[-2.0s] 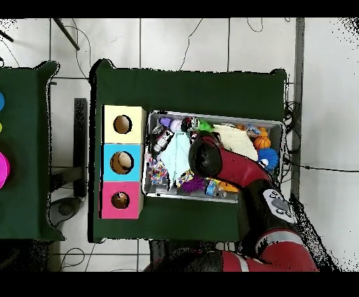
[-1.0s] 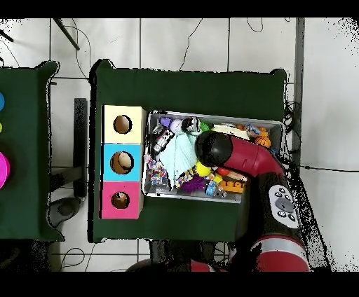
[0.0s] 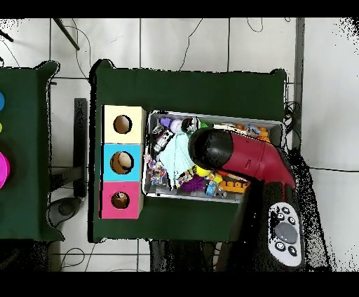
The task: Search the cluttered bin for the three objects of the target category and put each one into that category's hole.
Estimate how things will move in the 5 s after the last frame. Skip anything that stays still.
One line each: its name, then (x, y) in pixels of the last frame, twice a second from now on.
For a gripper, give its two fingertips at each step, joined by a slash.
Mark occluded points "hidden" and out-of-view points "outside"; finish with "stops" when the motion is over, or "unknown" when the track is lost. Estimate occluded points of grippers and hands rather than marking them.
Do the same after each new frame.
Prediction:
green spiky ball: hidden hidden hidden hidden hidden hidden hidden (218, 156) (211, 144) stops
gripper: (217, 143)/(217, 143) (211, 146)/(211, 146) (207, 155)/(207, 155) (205, 159)/(205, 159) (203, 163)/(203, 163) (199, 161)/(211, 162) (209, 158)/(220, 159) (228, 144)/(239, 145) (236, 133)/(246, 134) (244, 131)/(244, 131) (243, 130)/(243, 130)

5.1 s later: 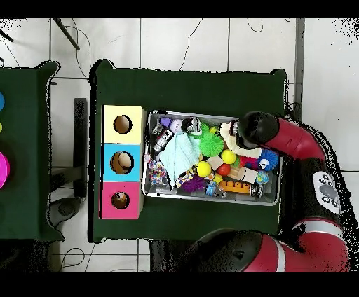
cream cloth: (240, 141) (233, 138) hidden hidden hidden hidden (186, 158) (182, 163) (184, 162) (186, 159) (186, 157)
gripper: (242, 130)/(242, 130) (233, 128)/(233, 128) (220, 124)/(220, 124) (215, 137)/(215, 137) (209, 146)/(209, 146) (199, 150)/(199, 150) (177, 157)/(177, 157) (174, 164)/(174, 164) (182, 166)/(182, 166) (195, 159)/(195, 159) (193, 155)/(197, 157)

